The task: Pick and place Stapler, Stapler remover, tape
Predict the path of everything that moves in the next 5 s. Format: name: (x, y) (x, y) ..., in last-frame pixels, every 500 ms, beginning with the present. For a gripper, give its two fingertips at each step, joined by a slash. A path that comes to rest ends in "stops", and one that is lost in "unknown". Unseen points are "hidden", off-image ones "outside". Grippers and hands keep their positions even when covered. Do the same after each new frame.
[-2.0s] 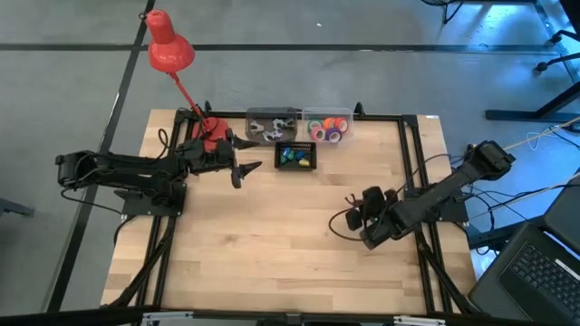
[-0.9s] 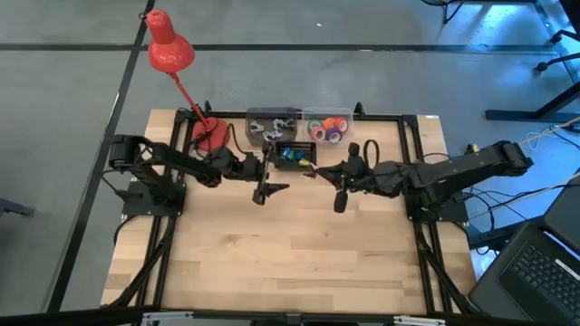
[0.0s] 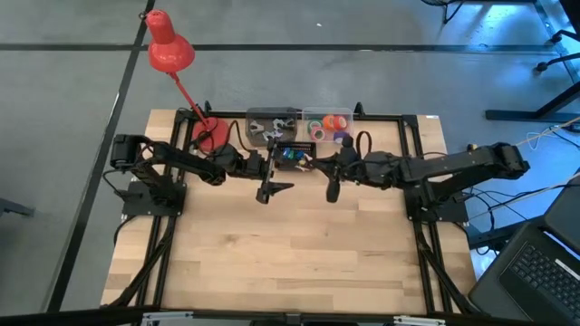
pink staple remover: (304, 161) (301, 161) (301, 162) (303, 164) hidden hidden hidden hidden hidden (269, 123) (269, 123)
robot's left gripper: (299, 164)/(295, 184) (300, 164)/(298, 180) (299, 171)/(299, 174) (299, 171)/(299, 173) (300, 167)/(300, 168) (278, 121)/(279, 122) (267, 125)/(267, 127) (267, 120)/(271, 132) (287, 154)/(286, 168) (255, 188)/(253, 202) (244, 182)/(245, 195)
robot's right gripper: (310, 162)/(310, 162) (306, 162)/(306, 162) (306, 163)/(306, 163) (306, 163)/(306, 163) (344, 154)/(347, 150) (350, 158)/(353, 155) (348, 159)/(351, 156) (348, 160)/(351, 156) (348, 164)/(351, 160) (345, 178)/(348, 174) (343, 179)/(345, 175)

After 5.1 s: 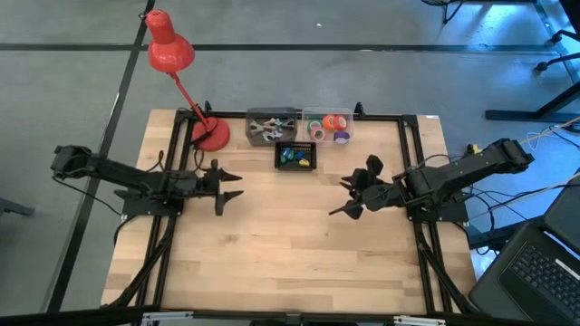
robot's left gripper: (243, 180)/(245, 192) (237, 178)/(238, 187) (234, 176)/(235, 183) (226, 155)/(229, 159) (214, 143)/(218, 145) (214, 143)/(219, 146) (214, 143)/(219, 146) (214, 143)/(219, 146) (214, 143)/(219, 145) (214, 142)/(217, 145) (230, 183)/(229, 191)
robot's right gripper: (341, 182)/(343, 178) (339, 187)/(340, 187) (334, 196)/(334, 195) (332, 192)/(332, 192) (334, 184)/(334, 184) (352, 182)/(352, 182) (361, 178)/(361, 177) (362, 173)/(362, 173) stops

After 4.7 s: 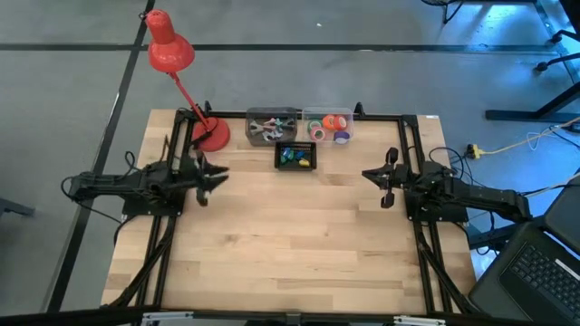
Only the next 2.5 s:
robot's left gripper: (229, 168)/(229, 173) (230, 185)/(229, 193) stops

